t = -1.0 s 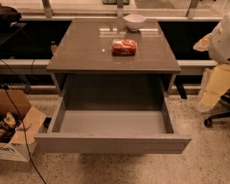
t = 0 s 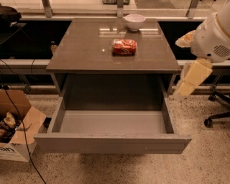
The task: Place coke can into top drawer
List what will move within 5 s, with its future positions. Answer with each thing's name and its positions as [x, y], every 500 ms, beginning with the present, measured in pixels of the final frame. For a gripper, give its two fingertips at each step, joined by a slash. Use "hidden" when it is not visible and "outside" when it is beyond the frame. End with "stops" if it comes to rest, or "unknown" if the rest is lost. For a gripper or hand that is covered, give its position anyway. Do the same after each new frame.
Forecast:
robot gripper: [177, 98]/[176, 43] [158, 86]/[163, 39] [150, 77]/[157, 34] [147, 70]/[153, 29] [137, 67]/[145, 28] [126, 63]/[135, 26] [118, 59]/[128, 26] [119, 58]/[130, 29] [120, 57]/[132, 32] [120, 57]/[129, 37] [121, 53]/[125, 42]

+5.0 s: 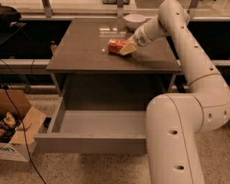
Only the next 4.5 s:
red coke can: [120, 47] [118, 44] [119, 46] [122, 52] [124, 57] [122, 69] [119, 80] [118, 93] [119, 104] [120, 112]
robot gripper: [121, 53]/[125, 42] [119, 50]/[124, 38] [121, 54]/[126, 40] [125, 61]/[129, 45] [129, 68]/[133, 49] [125, 79]/[129, 61] [122, 89]/[126, 73] [120, 101]/[124, 86] [120, 112]/[125, 99] [121, 119]/[126, 107]

